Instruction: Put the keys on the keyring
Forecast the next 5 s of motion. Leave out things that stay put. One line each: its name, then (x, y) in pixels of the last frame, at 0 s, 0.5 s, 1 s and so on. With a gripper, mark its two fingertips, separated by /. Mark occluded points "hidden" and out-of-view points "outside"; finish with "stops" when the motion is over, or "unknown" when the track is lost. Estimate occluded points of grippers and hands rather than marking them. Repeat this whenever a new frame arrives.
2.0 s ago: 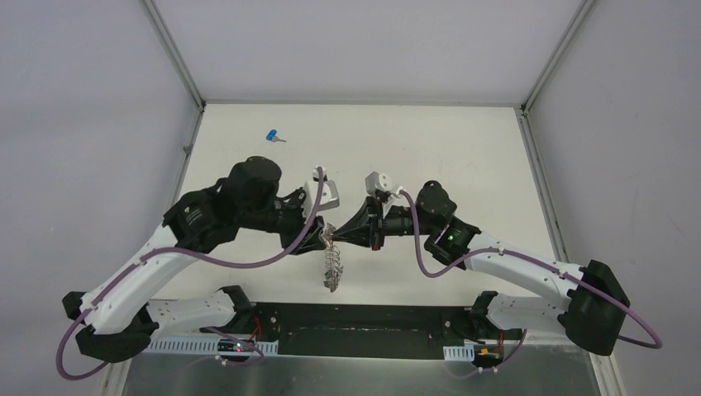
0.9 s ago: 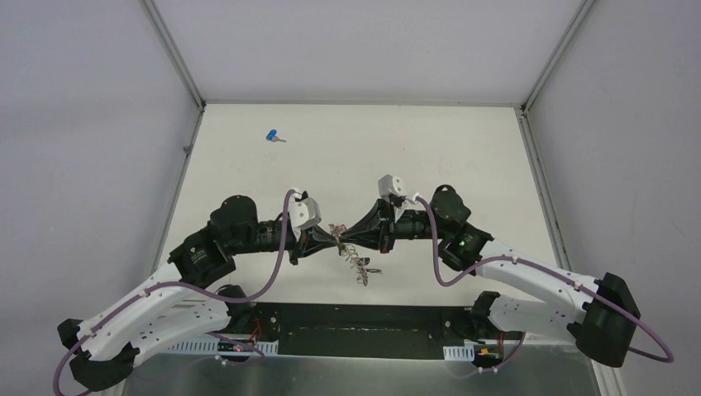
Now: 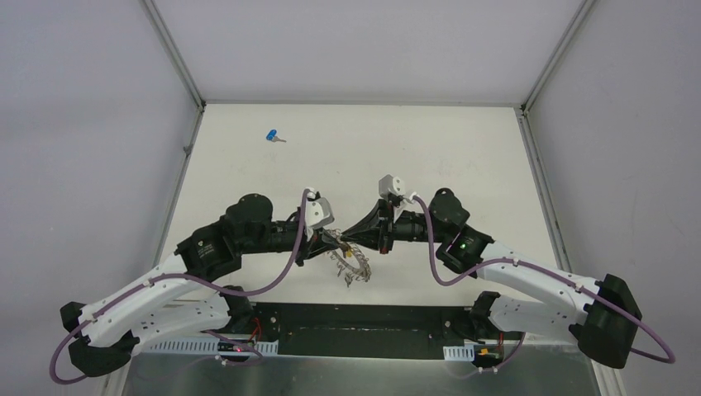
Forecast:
large metal keyring with tagged keys: (348, 256) (342, 255) (340, 259) (342, 268) (344, 265) (346, 262) (339, 255) (334, 261) (329, 255) stops
robot's left gripper: (340, 245)/(341, 246) (335, 244)/(338, 253) (332, 232)/(337, 243) (336, 240)/(338, 249) (345, 248)/(345, 249) (345, 243)/(345, 244) (337, 235)/(337, 235) (328, 239)/(328, 240) (325, 239)/(325, 240) (323, 238)/(323, 239) (319, 231)/(319, 232)
robot's right gripper: (340, 235)/(340, 235) (342, 232)/(342, 232) (342, 234)/(342, 234) (342, 247)/(342, 247) (343, 247)/(343, 247) (344, 248)/(343, 239) (345, 246)/(345, 228) (336, 239)/(336, 228) (334, 234)/(334, 224) (328, 236)/(327, 231) (331, 251)/(330, 246)

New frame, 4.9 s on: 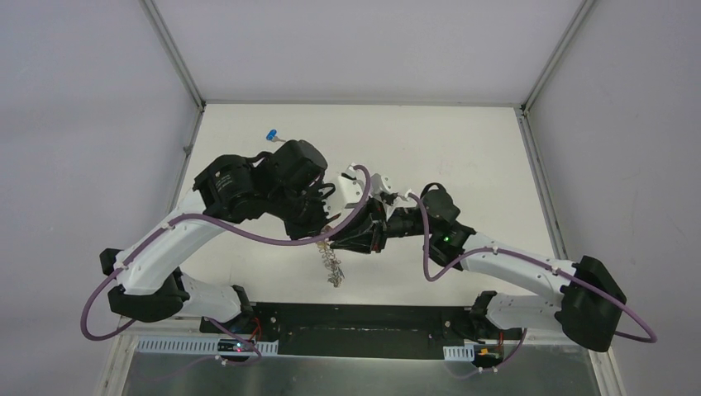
large metal keyring with tagged keys: (328, 253) (324, 251) (329, 258) (331, 259) (336, 255) (338, 255) stops
robot's left gripper: (321, 234)/(321, 234) (319, 234)/(320, 235) (329, 239)/(329, 240) (327, 240)/(327, 241) (322, 233)/(326, 246) (326, 238)/(329, 251) (334, 239)/(334, 240) (338, 243)/(338, 244) (332, 237)/(335, 249) (336, 233)/(340, 244) (339, 238)/(339, 239)
robot's right gripper: (329, 245)/(328, 239) (339, 255)/(336, 241) (326, 240)/(326, 232) (326, 238)/(326, 238) (332, 236)/(332, 236) stops

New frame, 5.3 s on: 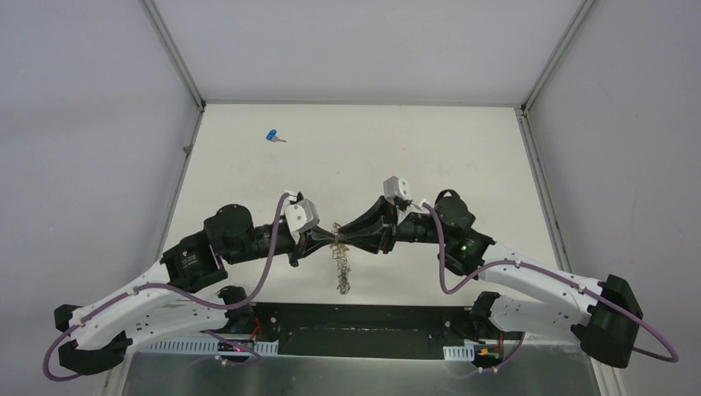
robot's left gripper: (336, 236)/(336, 237) (330, 236)/(330, 236) (332, 246)/(332, 247) (330, 248)/(330, 249) (322, 243)/(325, 253) (324, 240)/(326, 248) (338, 250)/(338, 250) (323, 234)/(330, 256) (323, 229)/(343, 252) (308, 238)/(338, 245) (306, 250)/(335, 247)
robot's right gripper: (338, 238)/(338, 231) (343, 246)/(344, 230) (335, 250)/(334, 237) (329, 245)/(329, 244) (331, 245)/(331, 245) (332, 242)/(332, 242) (333, 240)/(333, 240) (341, 247)/(341, 247) (333, 247)/(333, 247) (318, 238)/(326, 223) (358, 208)/(381, 192)

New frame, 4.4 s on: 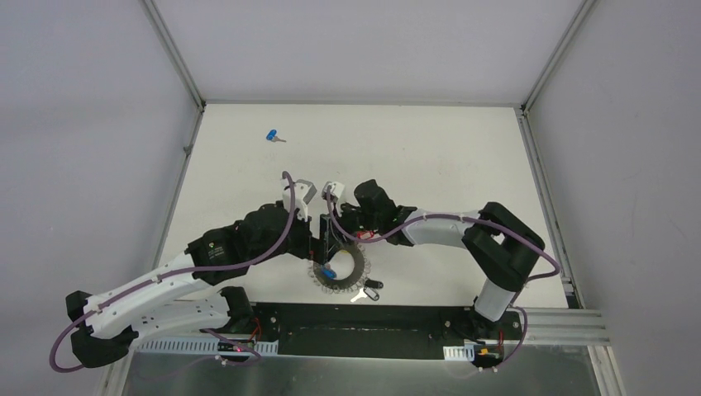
robot's left gripper: (313, 232)/(341, 244) (304, 247)/(334, 246) (312, 258)/(340, 250) (302, 267)/(324, 255) (294, 264)/(321, 253) (280, 260)/(308, 248) (277, 258)/(305, 246) (277, 258)/(305, 247) (278, 259)/(306, 248) (280, 260)/(307, 249) (284, 264)/(309, 252)
robot's right gripper: (320, 243)/(324, 235) (344, 214)/(362, 193) (381, 225)/(409, 220) (376, 248)/(401, 244) (350, 258)/(363, 253) (333, 281)/(344, 277) (328, 286)/(337, 282) (328, 285)/(329, 285) (324, 283)/(324, 283) (320, 274)/(332, 270) (331, 280)/(337, 278)

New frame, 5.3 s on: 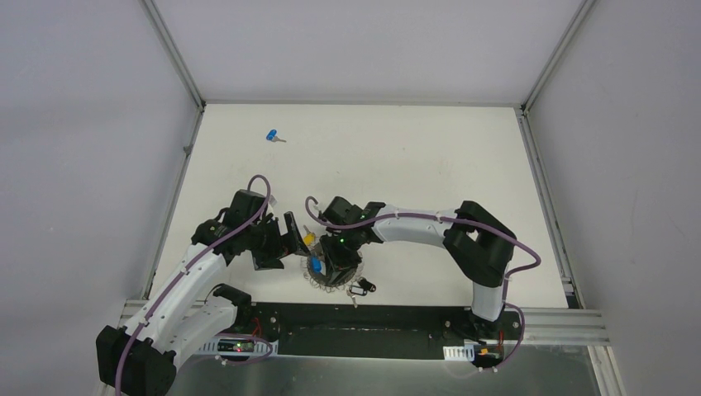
large metal keyring with tagged keys: (333, 264) (333, 264) (333, 264) (334, 262) (340, 258) (346, 254) (347, 253) (347, 249) (347, 241) (356, 250) (350, 245)
robot's left gripper: (285, 264)/(310, 252) (285, 264)/(311, 252) (285, 264)/(311, 252) (285, 264)/(310, 252) (298, 267)/(316, 257) (314, 268)/(331, 262) (318, 258)/(334, 253) (319, 258)/(334, 252) (316, 251)/(331, 247) (323, 226)/(334, 235) (341, 222)/(344, 233)
robot's right gripper: (328, 282)/(333, 281) (326, 286)/(332, 285) (327, 289)/(334, 288) (328, 288)/(334, 287) (335, 281)/(342, 280) (349, 277)/(353, 277) (352, 276)/(357, 277) (361, 269)/(361, 269) (357, 254)/(357, 254) (363, 235)/(363, 235) (353, 229)/(353, 229)

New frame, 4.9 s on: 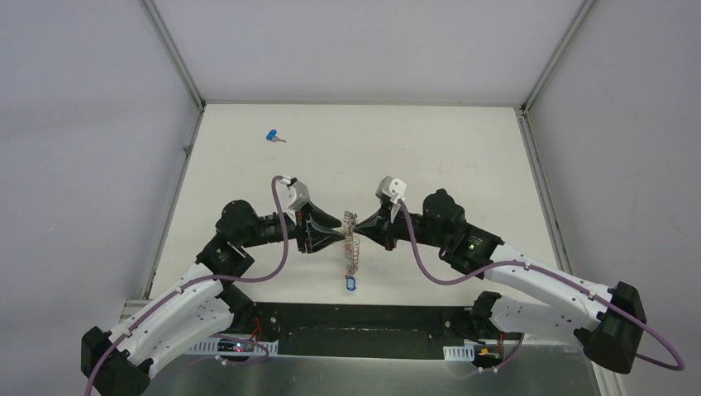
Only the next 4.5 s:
large metal keyring with tagged keys: (350, 244) (349, 253) (348, 254) (349, 251) (341, 251) (330, 251) (320, 249) (309, 247) (304, 245) (329, 241)
robot's left gripper: (342, 222)/(345, 233) (340, 226)/(341, 235) (343, 229)/(344, 237) (346, 230)/(347, 237) (346, 234)/(346, 235) (325, 235)/(326, 236) (294, 228)/(294, 228) (285, 230)/(285, 230) (298, 225)/(298, 225) (329, 216)/(329, 216)
robot's right gripper: (354, 228)/(354, 228) (349, 234)/(349, 234) (348, 233)/(348, 233) (347, 234)/(347, 234) (346, 240)/(348, 226) (344, 221)/(358, 193) (308, 137)/(331, 132) (296, 147)/(310, 148) (304, 150)/(318, 153) (345, 161)/(352, 150)

